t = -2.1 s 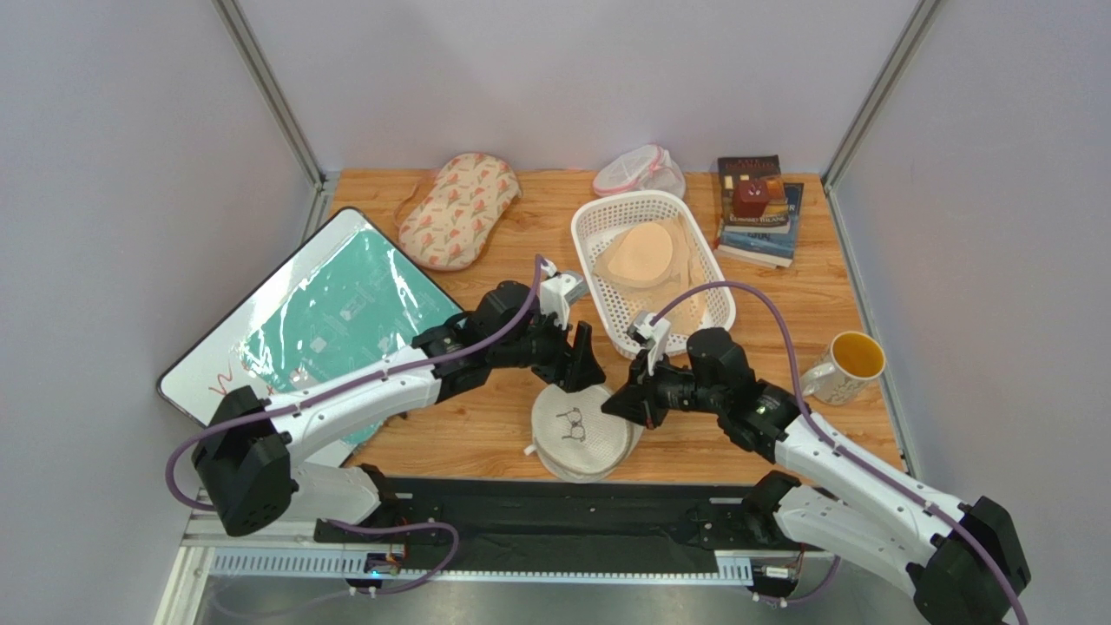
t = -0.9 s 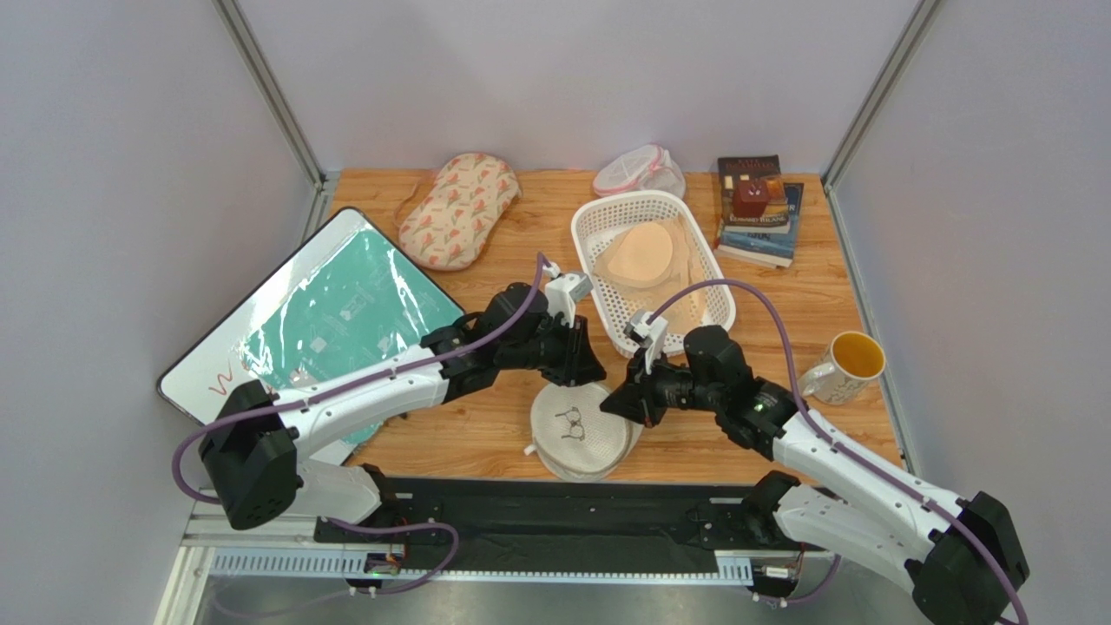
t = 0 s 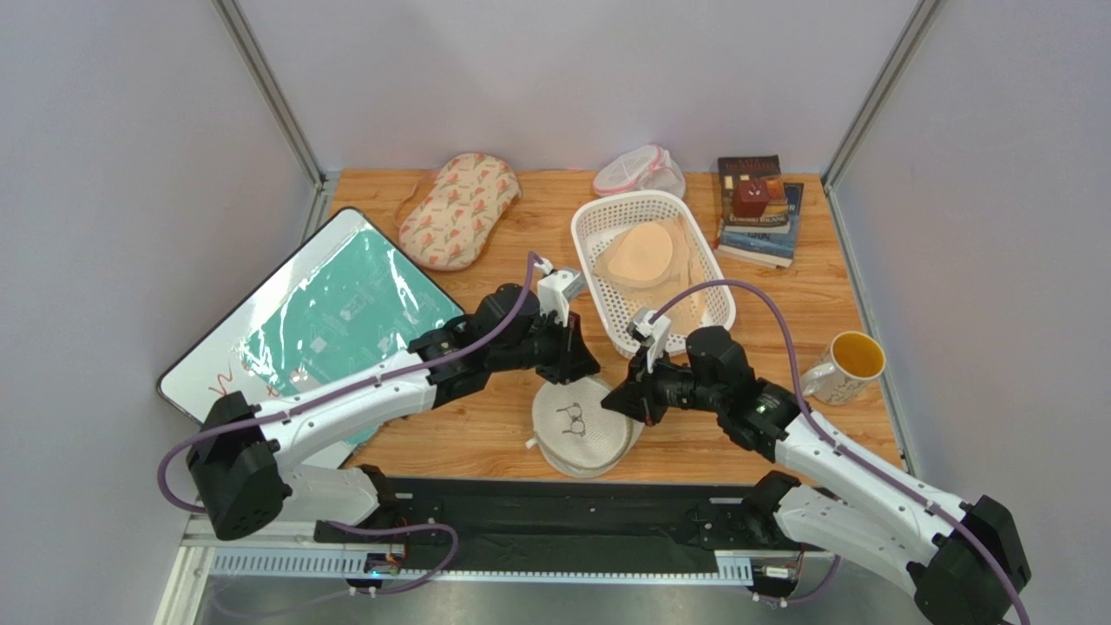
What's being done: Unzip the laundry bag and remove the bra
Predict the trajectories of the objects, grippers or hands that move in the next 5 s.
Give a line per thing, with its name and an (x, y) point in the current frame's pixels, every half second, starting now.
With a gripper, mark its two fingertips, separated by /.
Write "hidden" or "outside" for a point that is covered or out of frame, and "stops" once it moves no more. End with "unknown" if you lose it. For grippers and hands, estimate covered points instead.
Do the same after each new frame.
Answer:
white mesh laundry bag: (587, 427) (587, 425) (587, 423) (590, 420) (593, 414) (597, 413) (604, 402) stops
robot's left gripper: (598, 367)/(599, 367) (587, 366)/(587, 366) (557, 365)/(557, 365) (542, 375)/(542, 375) (537, 379)/(537, 379) (538, 381)/(538, 381) (513, 385)/(546, 398) (567, 409)/(597, 436) (579, 391)/(612, 417) stops
robot's right gripper: (604, 400)/(604, 400) (605, 399)/(605, 399) (608, 398)/(608, 398) (614, 394)/(614, 394) (618, 387)/(619, 387) (620, 385)/(620, 384) (621, 377)/(621, 377) (609, 373)/(649, 367) (650, 378)/(681, 377) (653, 394)/(680, 395) (648, 395)/(671, 394)

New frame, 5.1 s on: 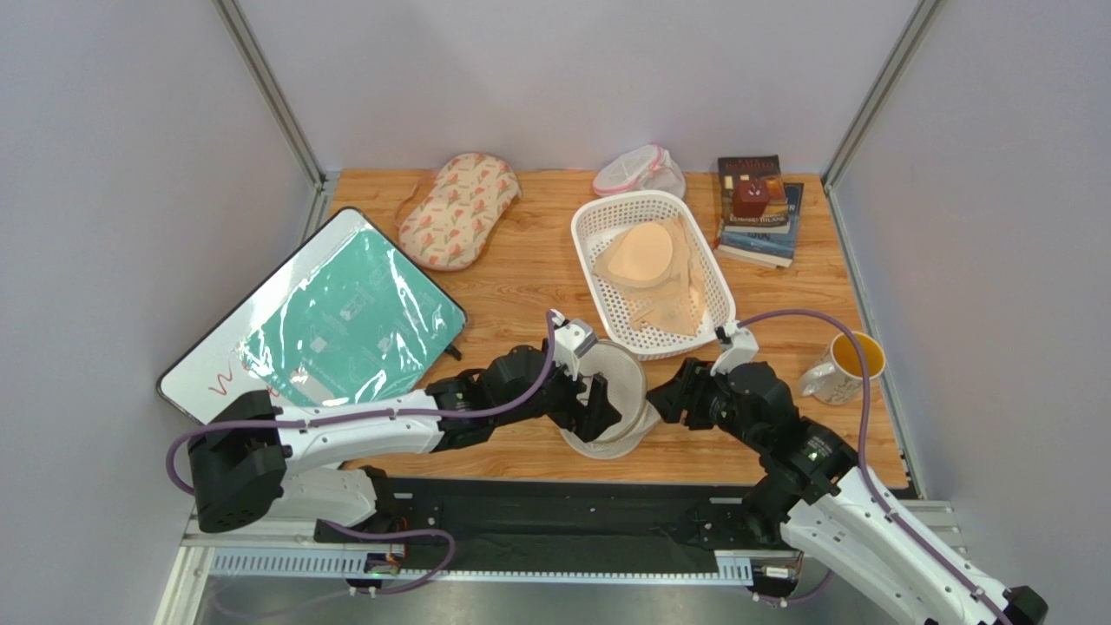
robot's left gripper: (588, 388)/(620, 415) (591, 386)/(624, 413) (601, 397)/(633, 423) (610, 396)/(636, 418) (613, 398)/(631, 412) (604, 395)/(621, 410) (597, 390)/(597, 390) (545, 383)/(545, 383) (519, 385)/(519, 385) stops
robot's right gripper: (648, 395)/(670, 395) (648, 402)/(657, 402) (647, 402)/(647, 402) (637, 403)/(637, 403) (637, 403)/(637, 403) (637, 403)/(637, 403) (636, 404)/(636, 404) (659, 402)/(659, 402) (652, 380)/(685, 380) (605, 384)/(639, 375) (589, 401)/(626, 393)

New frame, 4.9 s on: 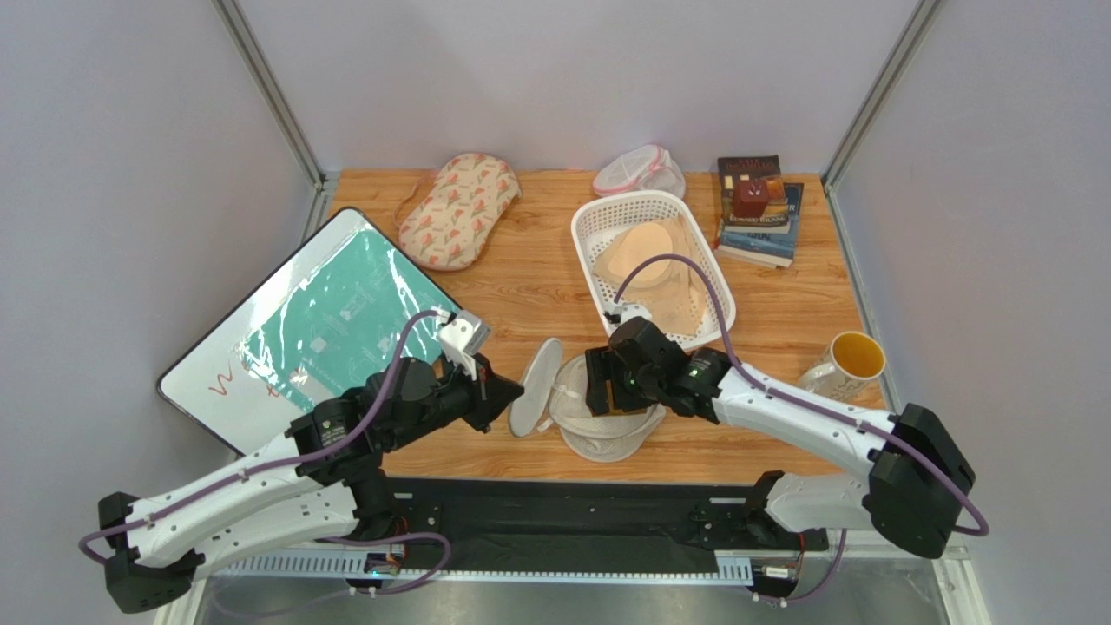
white mesh laundry bag: (594, 401) (594, 401) (591, 404) (598, 408) (602, 406) (607, 404) (576, 401) (571, 399) stops
mustard yellow bra: (611, 398) (611, 398) (605, 389) (600, 372) (595, 358) (600, 339) (597, 345) (596, 294) (649, 240) (649, 268) (654, 288)
robot's left gripper: (523, 387)/(523, 387) (520, 386)/(520, 386) (522, 388)/(522, 388) (533, 393)/(533, 393) (554, 402)/(554, 402) (545, 402)/(545, 402) (526, 397)/(526, 397) (512, 389)/(512, 389) (504, 386)/(504, 386) stops
robot's right gripper: (589, 400)/(625, 392) (597, 399)/(635, 394) (602, 394)/(603, 393) (598, 366)/(599, 366) (581, 349)/(583, 349) (600, 310)/(602, 310) (599, 310)/(601, 309) (617, 237)/(619, 237) (670, 178)/(671, 178) (661, 221)/(667, 222) (653, 243)/(699, 254)

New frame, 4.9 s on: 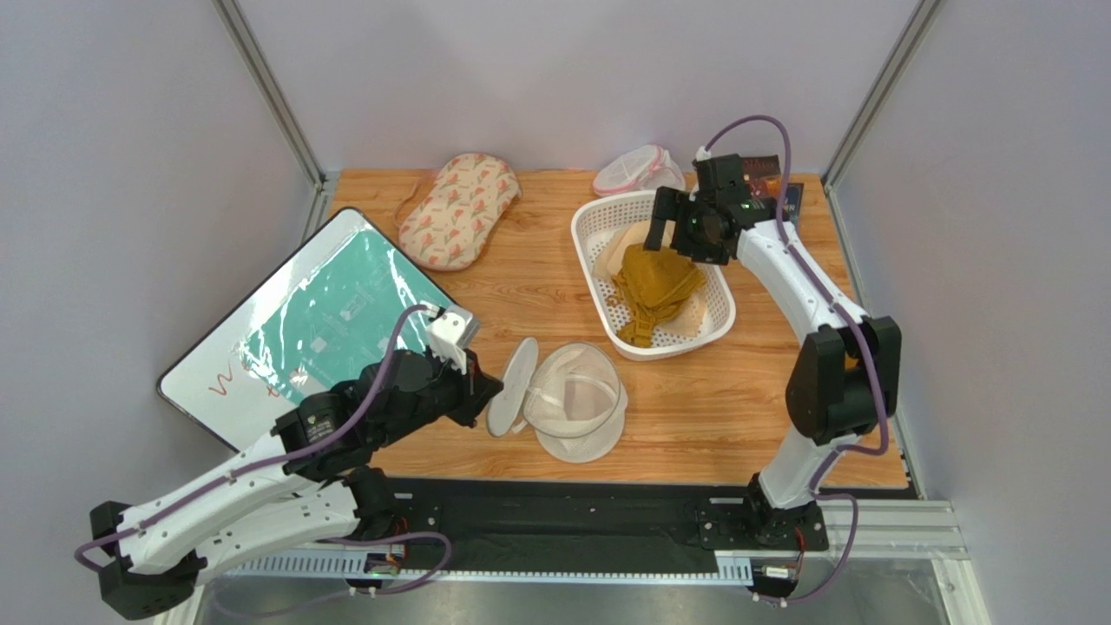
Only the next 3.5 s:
white mesh laundry bag: (566, 399) (570, 396) (575, 394) (584, 397) stops
robot's left gripper: (502, 382)/(502, 382) (521, 364)/(521, 364) (544, 356)/(544, 356) (589, 369)/(589, 369) (599, 368)/(622, 385) (583, 357)/(624, 388) (480, 333)/(524, 345) (415, 353)/(462, 356)
robot's right gripper: (649, 246)/(695, 256) (659, 299)/(704, 308) (666, 340)/(709, 346) (669, 352)/(712, 358) (670, 354)/(714, 361) stops

